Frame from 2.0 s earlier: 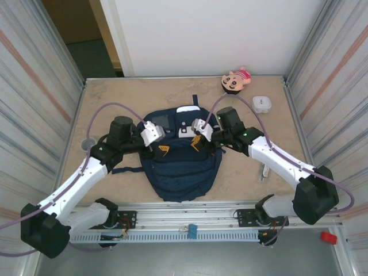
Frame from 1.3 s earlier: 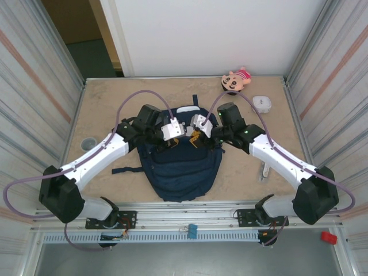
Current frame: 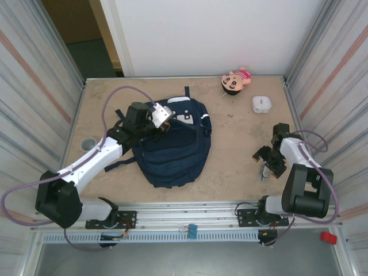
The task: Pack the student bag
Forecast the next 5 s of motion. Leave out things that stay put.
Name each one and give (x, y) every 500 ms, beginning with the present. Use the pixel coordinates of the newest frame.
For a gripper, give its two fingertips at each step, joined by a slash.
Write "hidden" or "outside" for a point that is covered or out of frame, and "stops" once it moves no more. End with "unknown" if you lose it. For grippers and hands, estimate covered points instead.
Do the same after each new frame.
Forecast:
navy blue backpack: (171, 143) (171, 143) (171, 143) (172, 143) (177, 146) stops
clear plastic compass case: (264, 171) (259, 170) (255, 166) (249, 153) (224, 140) (196, 142) (186, 146) (181, 146) (177, 146) (177, 146) (175, 143)
robot's left gripper: (167, 122)/(168, 123) (167, 122)/(168, 123) (167, 122)/(168, 123) (170, 126)/(171, 127) (180, 134)/(181, 134) (176, 129)/(177, 130) (177, 130)/(178, 131) (177, 129)/(178, 130) (177, 128)/(178, 129) (178, 126)/(179, 127) (179, 126)/(180, 127)
robot's right gripper: (259, 160)/(272, 172) (251, 160)/(266, 170) (252, 167)/(260, 171) (249, 145)/(257, 149) (227, 131)/(235, 132) (193, 147)/(198, 138) (187, 152)/(187, 142) (188, 148)/(187, 136) (193, 145)/(196, 135) (187, 149)/(192, 145) (176, 145)/(180, 143)

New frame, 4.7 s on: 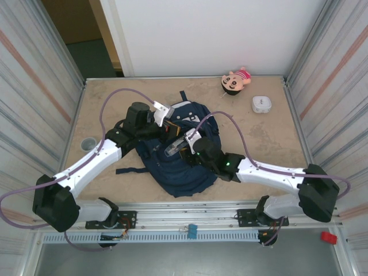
robot's left gripper: (179, 127)/(180, 127) (179, 125)/(179, 125) (180, 127)/(180, 128) (180, 133)/(181, 134) (180, 134)/(181, 135) (158, 133)/(164, 145) (149, 148)/(153, 161) (156, 155)/(158, 163) (158, 155)/(159, 160) (156, 150)/(159, 158) (156, 146)/(160, 156)
robot's right gripper: (182, 148)/(187, 145) (175, 143)/(180, 140) (179, 148)/(190, 138) (192, 131)/(199, 115) (186, 127)/(186, 124) (190, 125)/(190, 125) (191, 128)/(191, 128) (192, 130)/(192, 129) stops

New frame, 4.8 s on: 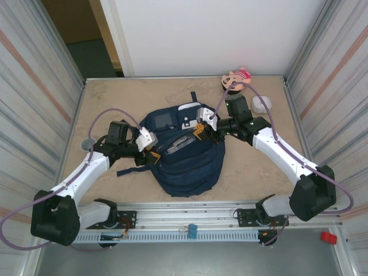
navy blue backpack: (183, 148) (183, 148) (184, 149) (184, 149) (184, 149) (184, 149) (183, 149) (184, 150) (185, 150) (189, 150) (193, 150)
robot's left gripper: (156, 146)/(160, 156) (154, 149)/(157, 156) (156, 148)/(159, 155) (160, 155)/(160, 158) (159, 156)/(159, 156) (159, 155)/(159, 156) (159, 156)/(159, 157) (161, 161)/(161, 161) (168, 164)/(168, 166) (165, 152)/(166, 170) (177, 151)/(176, 164)
robot's right gripper: (194, 131)/(194, 130) (194, 132)/(194, 131) (195, 132)/(195, 131) (195, 132)/(195, 131) (193, 139)/(195, 130) (178, 166)/(177, 152) (171, 159)/(171, 158) (175, 150)/(175, 150) (177, 151)/(177, 151) (190, 156)/(190, 156) (193, 160)/(193, 159)

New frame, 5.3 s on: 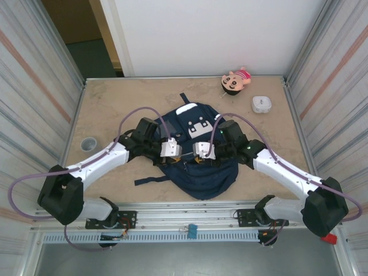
navy blue backpack: (196, 151) (193, 150) (192, 149) (192, 148) (192, 148) (192, 147) (190, 148) (189, 148) (185, 148) (182, 148) (178, 146)
robot's left gripper: (180, 157)/(180, 157) (177, 154)/(177, 155) (183, 155)/(183, 156) (185, 155)/(185, 155) (185, 154)/(185, 155) (183, 150)/(183, 151) (175, 146)/(179, 154) (191, 152)/(193, 159) (185, 156)/(186, 157) (164, 150)/(165, 153) (181, 151)/(182, 162)
robot's right gripper: (196, 156)/(195, 155) (199, 147)/(200, 139) (198, 158)/(204, 153) (193, 159)/(200, 157) (194, 156)/(197, 155) (206, 149)/(207, 149) (204, 153)/(204, 152) (200, 158)/(201, 158) (212, 151)/(213, 151) (205, 152)/(205, 152) (198, 155)/(198, 155)

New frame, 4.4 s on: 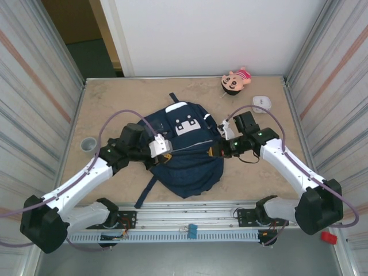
navy blue backpack: (182, 148) (179, 147) (177, 147) stops
robot's left gripper: (169, 153)/(170, 154) (175, 150)/(177, 162) (187, 153)/(187, 154) (171, 150)/(172, 156) (189, 151)/(190, 156) (190, 152)/(190, 153) (188, 150)/(189, 158) (160, 132)/(171, 139) (152, 161)/(163, 162) (138, 139)/(153, 137) (139, 147)/(147, 144)
robot's right gripper: (210, 152)/(211, 152) (199, 154)/(199, 154) (201, 153)/(201, 153) (203, 149)/(203, 149) (201, 151)/(201, 151) (206, 143)/(206, 143) (204, 136)/(211, 138) (192, 127)/(208, 127) (195, 157)/(209, 157) (205, 123)/(220, 127) (202, 134)/(210, 137)

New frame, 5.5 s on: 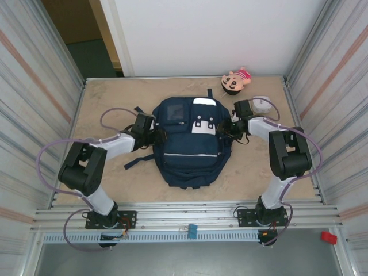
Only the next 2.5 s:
robot's left gripper: (157, 137)/(164, 136) (144, 121)/(162, 119) (106, 137)/(127, 135) (110, 137)/(130, 138) (108, 129)/(128, 128) (109, 129)/(129, 129)
robot's right gripper: (220, 129)/(226, 133) (228, 116)/(241, 122) (256, 121)/(275, 129) (249, 131)/(267, 135) (246, 127)/(264, 130) (246, 127)/(264, 130)

